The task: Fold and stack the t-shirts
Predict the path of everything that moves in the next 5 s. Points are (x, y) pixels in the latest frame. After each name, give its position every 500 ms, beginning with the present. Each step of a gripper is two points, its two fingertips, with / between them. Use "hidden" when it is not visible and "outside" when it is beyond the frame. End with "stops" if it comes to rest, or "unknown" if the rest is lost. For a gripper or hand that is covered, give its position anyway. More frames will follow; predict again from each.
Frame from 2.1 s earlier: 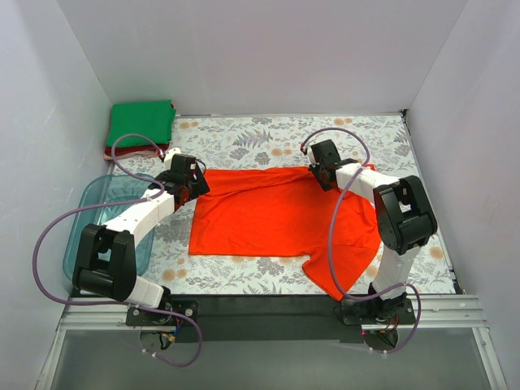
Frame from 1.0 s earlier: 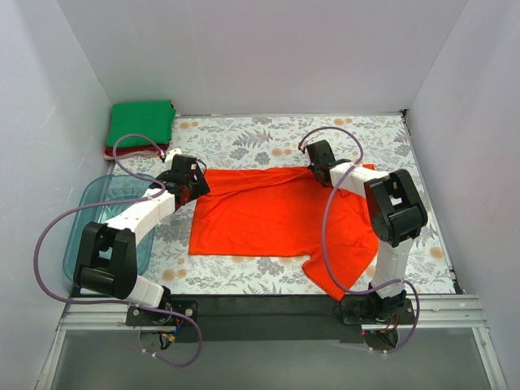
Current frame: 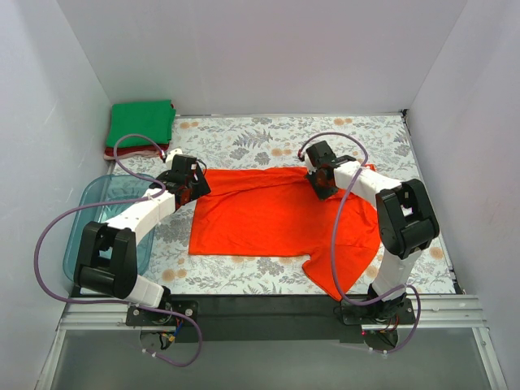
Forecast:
robot's left gripper: (184, 198)/(204, 189) (185, 200)/(204, 191) (189, 198)/(206, 189) (195, 221)/(204, 215) (184, 236)/(192, 229) (178, 216)/(195, 205) (177, 213)/(194, 203) (177, 213)/(194, 204) (177, 212)/(194, 202) (179, 211)/(197, 201) (236, 198)/(254, 191)
robot's right gripper: (324, 198)/(324, 198) (319, 202)/(319, 202) (329, 198)/(337, 197) (352, 211)/(357, 214) (363, 204)/(368, 208) (357, 191)/(360, 194) (352, 194)/(356, 196) (354, 193)/(354, 193) (361, 188)/(361, 188) (366, 185)/(368, 187) (363, 189)/(368, 191)

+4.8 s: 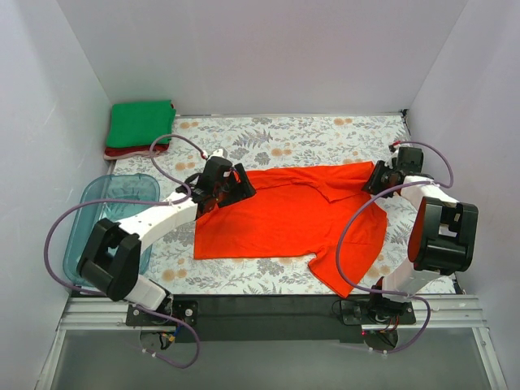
robot's left gripper: (236, 198)/(254, 191) (231, 201)/(249, 194) (198, 196)/(215, 187) (202, 192)/(211, 187) (201, 191)/(202, 190) (193, 191)/(195, 190) stops
robot's right gripper: (363, 189)/(368, 191) (360, 196)/(360, 196) (358, 198)/(358, 198) (357, 200)/(357, 200) (358, 201)/(358, 201) (361, 202)/(361, 202) (340, 190)/(346, 190) (315, 197)/(321, 194) (320, 198)/(324, 195) (322, 198)/(322, 198) (316, 200)/(316, 200)

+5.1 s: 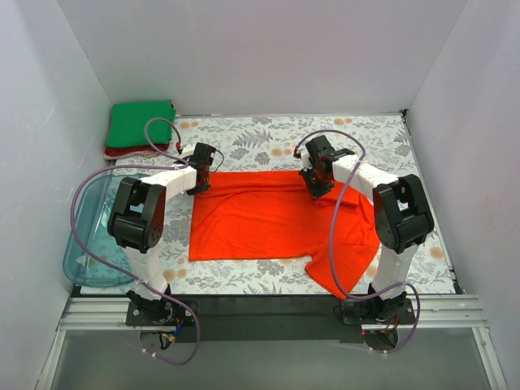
robot's left gripper: (192, 191)/(195, 190) (190, 192)/(198, 189) (219, 178)/(242, 170) (281, 203)/(300, 198) (304, 203)/(320, 199) (311, 206)/(320, 204) (313, 206)/(321, 204) (312, 206)/(320, 204) (312, 205)/(315, 205) stops
robot's right gripper: (313, 199)/(313, 199) (309, 203)/(317, 200) (349, 197)/(367, 204) (344, 193)/(357, 199) (340, 197)/(352, 202) (343, 201)/(354, 206) (348, 200)/(359, 204) (347, 207)/(358, 211) (348, 203)/(354, 204) (347, 195)/(352, 196) (344, 194)/(357, 198)

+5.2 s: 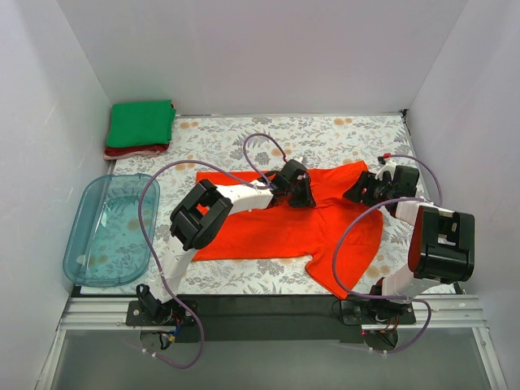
robot's left gripper: (312, 205)/(315, 205) (312, 205)/(315, 205) (312, 205)/(315, 205) (312, 206)/(315, 205) (311, 206)/(314, 206) (299, 207)/(311, 205) (209, 165)/(222, 157) (201, 179)/(211, 174) (200, 176)/(208, 171) (200, 170)/(213, 162) (197, 173)/(213, 164)
robot's right gripper: (344, 194)/(357, 197) (341, 197)/(352, 200) (340, 202)/(348, 205) (350, 200)/(354, 203) (352, 207)/(352, 207) (355, 206)/(362, 212) (362, 165)/(369, 170) (359, 165)/(363, 169) (368, 168)/(368, 168) (368, 159)/(371, 162) (367, 157)/(372, 161)

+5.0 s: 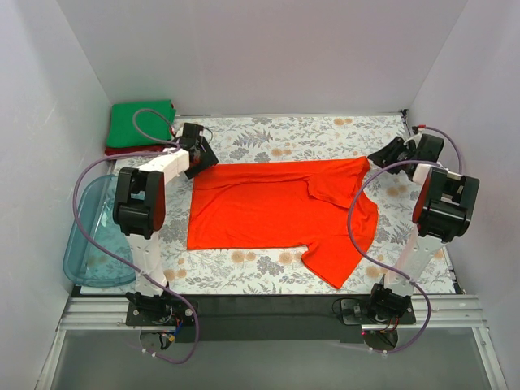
robot's left gripper: (198, 174)/(213, 165) (197, 178)/(211, 170) (197, 178)/(208, 171) (201, 172)/(212, 165) (200, 170)/(216, 160) (241, 164)/(261, 155) (292, 192)/(303, 189) (305, 185)/(314, 182) (310, 186)/(315, 184) stops
robot's right gripper: (368, 156)/(373, 161) (356, 162)/(360, 166) (364, 176)/(364, 176) (366, 167)/(366, 167) (369, 162)/(374, 166) (357, 179)/(363, 184) (351, 190)/(357, 196) (349, 191)/(355, 197) (349, 192)/(354, 197) (349, 194)/(353, 198) (350, 198)/(350, 199)

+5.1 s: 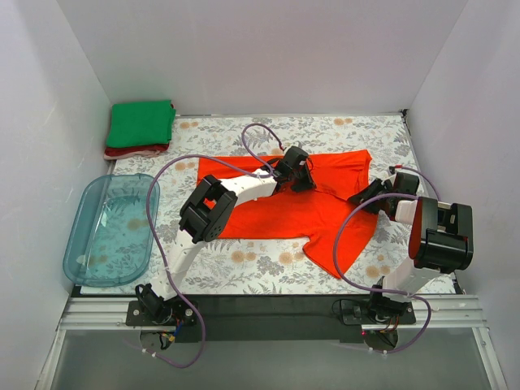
robot's left gripper: (313, 187)/(316, 187) (311, 186)/(313, 185) (311, 180)/(313, 180) (306, 180)/(316, 179) (300, 182)/(313, 179) (308, 184)/(318, 181) (310, 184)/(319, 182) (311, 187)/(315, 186) (310, 189)/(312, 188) (306, 186)/(317, 184) (241, 154)/(254, 147)
robot's right gripper: (350, 199)/(350, 199) (351, 196)/(351, 196) (353, 192)/(353, 192) (352, 196)/(353, 198) (355, 190)/(359, 194) (351, 191)/(356, 195) (350, 194)/(353, 197) (351, 195)/(351, 195) (349, 198)/(349, 198) (347, 198)/(350, 202) (363, 157)/(368, 162)

